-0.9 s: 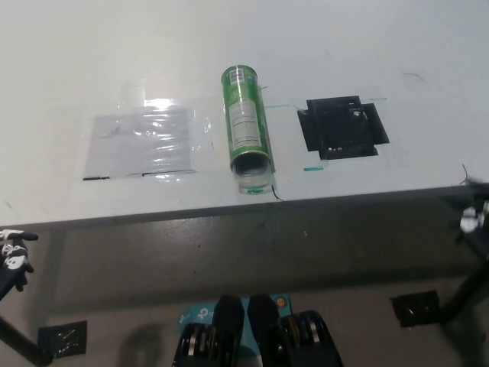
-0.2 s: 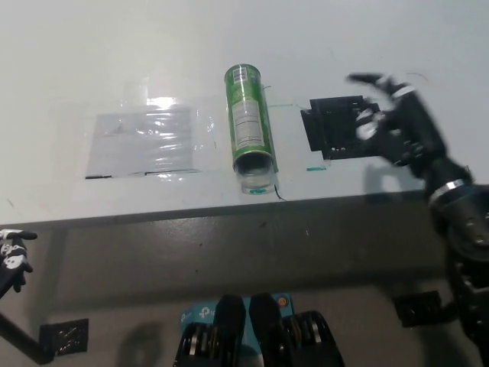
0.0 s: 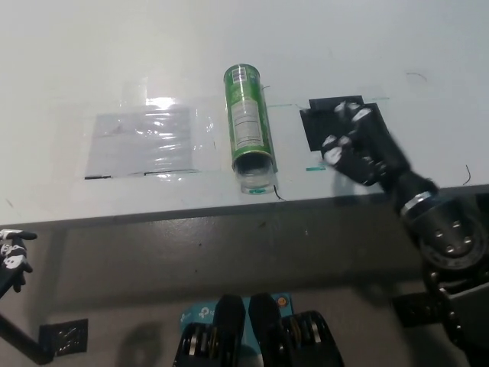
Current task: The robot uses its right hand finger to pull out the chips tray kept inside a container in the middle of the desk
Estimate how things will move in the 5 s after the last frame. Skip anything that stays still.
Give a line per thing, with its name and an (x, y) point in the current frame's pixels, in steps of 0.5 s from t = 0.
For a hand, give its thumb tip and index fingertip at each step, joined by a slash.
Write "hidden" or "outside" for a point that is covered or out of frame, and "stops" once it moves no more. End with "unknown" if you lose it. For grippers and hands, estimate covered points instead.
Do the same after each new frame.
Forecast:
clear plastic chips tray: (249, 138) (249, 138) (249, 138) (249, 138) (250, 141) (249, 143) (249, 147) (252, 162) (252, 171) (253, 176) (254, 179)
left robot hand: (23, 247)/(37, 236) (19, 245)/(32, 232) (18, 246)/(29, 229) (20, 247)/(24, 221) (16, 244)/(17, 213) (11, 234)/(12, 202) (9, 225)/(11, 193) (8, 223)/(11, 191) (8, 223)/(11, 191) (7, 226)/(11, 194) (7, 237)/(11, 204)
right robot hand: (330, 135)/(337, 108) (294, 142)/(277, 131) (270, 156)/(246, 147) (269, 159)/(247, 155) (270, 167)/(253, 171) (267, 178)/(250, 181) (267, 187)/(246, 182) (276, 215)/(253, 207) (277, 231)/(252, 219) (278, 239)/(253, 226) (278, 243)/(257, 209)

